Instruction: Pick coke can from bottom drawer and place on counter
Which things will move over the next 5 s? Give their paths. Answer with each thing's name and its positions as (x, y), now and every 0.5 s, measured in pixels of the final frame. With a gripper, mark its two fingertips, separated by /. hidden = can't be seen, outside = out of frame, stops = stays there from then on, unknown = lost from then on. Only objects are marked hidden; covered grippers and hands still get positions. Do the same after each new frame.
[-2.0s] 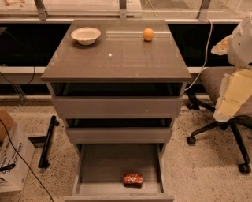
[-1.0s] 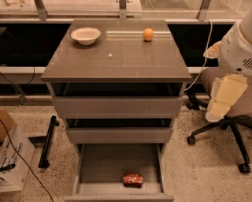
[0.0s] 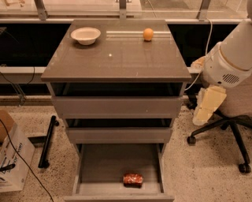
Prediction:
robot gripper with yellow fingers: (198, 123)/(192, 65) (184, 129)/(184, 76) (165, 139)/(172, 92) (157, 145)/(164, 102) (154, 147)/(162, 104) (147, 151)/(157, 111) (143, 160)/(154, 122) (145, 168)/(155, 133) (144, 174)/(154, 140) (141, 173)/(152, 142) (138, 176)/(150, 149)

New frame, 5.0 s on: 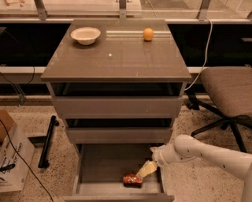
red coke can: (133, 180) (133, 180) (133, 180) (133, 180) (133, 180) (133, 180) (133, 180) (133, 180) (134, 180) (132, 172) (131, 166)
robot gripper with yellow fingers: (138, 176)/(150, 149) (137, 176)/(149, 150) (133, 178)/(148, 154) (129, 178)/(142, 157) (125, 182)/(138, 162) (124, 184)/(135, 165) (123, 184)/(134, 166) (124, 182)/(133, 172) (125, 181)/(133, 174) (124, 174)/(131, 165) (124, 168)/(130, 158)

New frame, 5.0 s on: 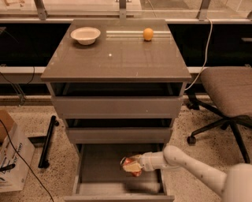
red coke can: (131, 166) (141, 161) (147, 146) (146, 122) (139, 89) (136, 71) (136, 69) (140, 63) (143, 59) (144, 56) (141, 54)
robot gripper with yellow fingers: (124, 168)/(130, 158) (135, 165)/(139, 151) (142, 152)/(144, 136) (141, 131)/(143, 113) (133, 99)/(135, 79) (129, 81)/(131, 61) (128, 79)/(131, 59) (133, 73)/(134, 54) (137, 69)/(138, 50) (139, 65)/(140, 44) (139, 65)/(139, 34)

